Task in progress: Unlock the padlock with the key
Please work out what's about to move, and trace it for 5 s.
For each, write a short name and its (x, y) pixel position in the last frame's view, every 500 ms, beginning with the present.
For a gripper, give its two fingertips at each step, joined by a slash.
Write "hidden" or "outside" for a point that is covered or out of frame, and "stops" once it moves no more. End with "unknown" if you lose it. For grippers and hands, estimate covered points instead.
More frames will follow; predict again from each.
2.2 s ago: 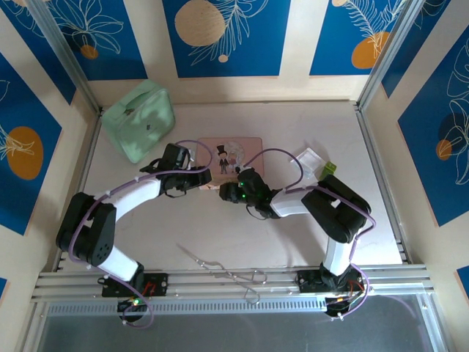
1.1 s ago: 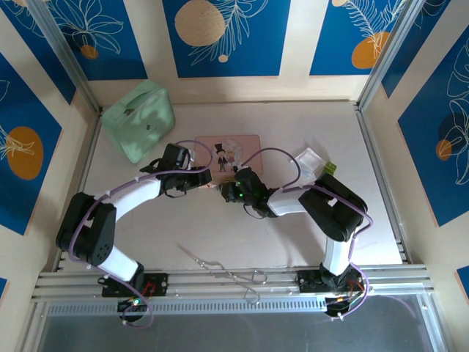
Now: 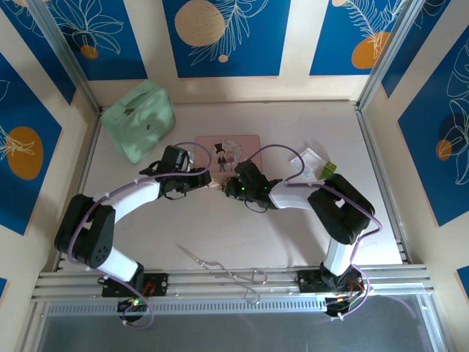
robot's left gripper: (196, 183)/(208, 179) (196, 183)/(208, 179) (196, 182)/(208, 177) (196, 181)/(208, 176) (196, 181)/(209, 176) (196, 181)/(208, 176) (196, 181)/(208, 176) (193, 176)/(207, 171) (188, 173)/(204, 168) (187, 170)/(202, 164) (192, 168)/(205, 162)
robot's right gripper: (230, 189)/(231, 189) (230, 188)/(231, 188) (230, 189)/(230, 189) (229, 189)/(229, 189) (226, 188)/(232, 189) (225, 187)/(237, 188) (224, 187)/(236, 187) (225, 192)/(237, 191) (239, 198)/(254, 197) (247, 193)/(259, 193) (229, 189)/(241, 189)

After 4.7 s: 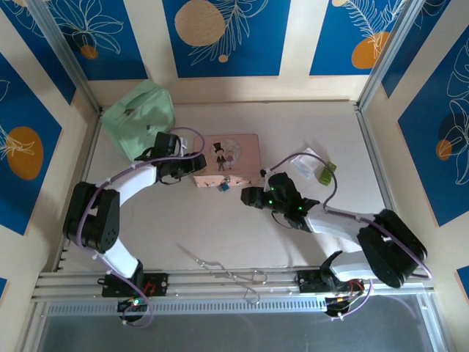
robot's right gripper: (244, 192)/(255, 192) (226, 188)/(238, 188) (226, 193)/(237, 193) (220, 186)/(231, 186) (221, 185)/(229, 185) (222, 185)/(228, 185) (220, 185)/(228, 186) (218, 185)/(227, 186) stops

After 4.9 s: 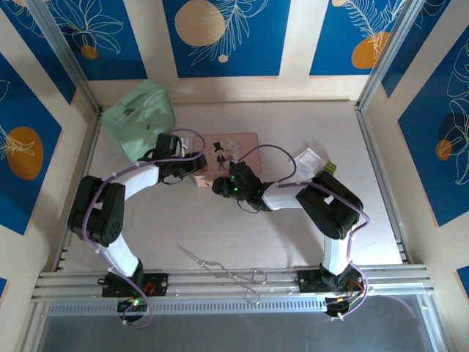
small silver key: hidden hidden hidden (213, 186) (214, 186) (215, 187) (215, 187) (215, 186) (215, 186) (215, 184) (224, 187)
robot's right gripper: (217, 187)/(225, 188) (218, 187)/(225, 189) (218, 187)/(225, 188) (221, 187)/(224, 188) (224, 189)/(226, 190) (224, 190)/(226, 190) (225, 190)/(226, 191) (225, 189)/(226, 190) (225, 189)/(226, 189) (226, 185)/(226, 186) (231, 190)/(232, 190)

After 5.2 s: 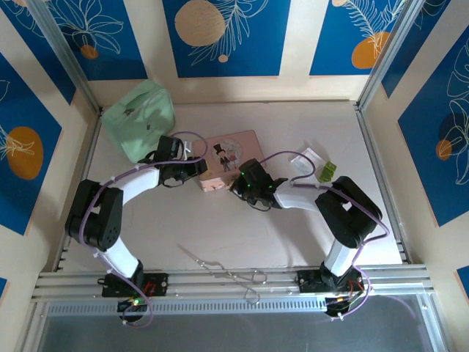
pink tin box: (230, 160) (235, 165) (236, 165) (236, 166) (236, 165) (237, 165) (238, 165) (241, 166) stops
small blue padlock: (234, 187) (239, 190) (240, 191) (240, 191) (239, 192) (237, 192) (238, 192) (242, 192) (244, 192) stops
small silver key: (229, 190) (233, 195) (234, 195) (235, 196) (234, 196) (231, 195) (233, 196) (237, 196) (239, 196) stops
robot's left gripper: (197, 172)/(205, 168) (199, 172)/(207, 169) (199, 174)/(208, 170) (201, 179)/(212, 173) (204, 178)/(214, 173) (204, 176)/(215, 171) (204, 172)/(216, 166) (206, 177)/(218, 172) stops
robot's right gripper: (237, 190)/(237, 191) (241, 195)/(242, 195) (242, 197)/(242, 197) (241, 196)/(241, 196) (241, 194)/(241, 194) (238, 195)/(238, 195) (237, 195)/(238, 195) (243, 194)/(243, 194) (244, 194)/(245, 194) (248, 197)/(249, 198) (251, 194)/(252, 195)

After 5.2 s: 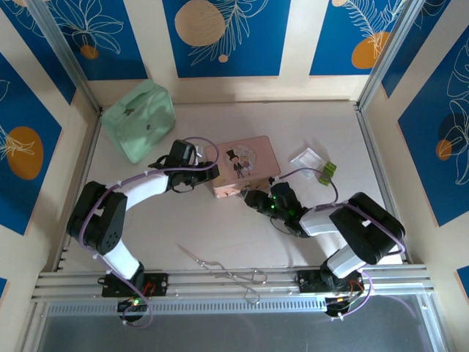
small blue padlock: (245, 192) (245, 190) (245, 190) hidden (245, 194) (246, 196) (248, 188) (248, 184) (262, 180) (257, 184) (255, 204)
small silver key: (241, 196) (240, 194) (240, 194) hidden (241, 199) (241, 200) (243, 192) (243, 188) (257, 183) (252, 189) (253, 211)
robot's left gripper: (207, 177)/(218, 173) (206, 177)/(217, 173) (206, 177)/(217, 173) (206, 177)/(216, 173) (206, 177)/(216, 173) (206, 177)/(216, 173) (206, 176)/(218, 172) (215, 171)/(229, 167) (216, 168)/(228, 165) (213, 165)/(225, 162) (208, 162)/(222, 159)
robot's right gripper: (248, 195)/(257, 199) (243, 191)/(250, 193) (244, 190)/(252, 192) (242, 187)/(247, 188) (246, 194)/(247, 195) (247, 198)/(248, 198) (249, 188)/(249, 189) (249, 184)/(249, 185) (264, 179)/(264, 179) (259, 181)/(260, 181) (258, 207)/(259, 207)

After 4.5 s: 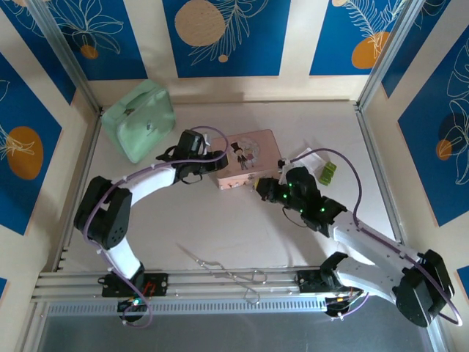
small blue padlock: (256, 184) (255, 204) (252, 214) (249, 219) (241, 224) (242, 222) (239, 224) stops
small silver key: (252, 189) (253, 211) (249, 222) (246, 227) (239, 232) stops
robot's left gripper: (213, 165)/(225, 161) (208, 163)/(222, 160) (217, 195)/(230, 193) (218, 194)/(230, 191) (208, 187)/(219, 183) (202, 183)/(214, 178) (191, 184)/(206, 180) (171, 168)/(194, 163) (133, 158)/(161, 157) (133, 173)/(158, 173) (134, 166)/(160, 166)
robot's right gripper: (259, 182)/(260, 182) (258, 208)/(259, 208) (252, 215)/(253, 215) (247, 224)/(248, 224) (241, 226)/(242, 226) (239, 222)/(240, 222) (235, 227)/(242, 228) (249, 196)/(267, 195) (296, 177)/(325, 177) (316, 173)/(341, 180) (300, 164)/(324, 166)

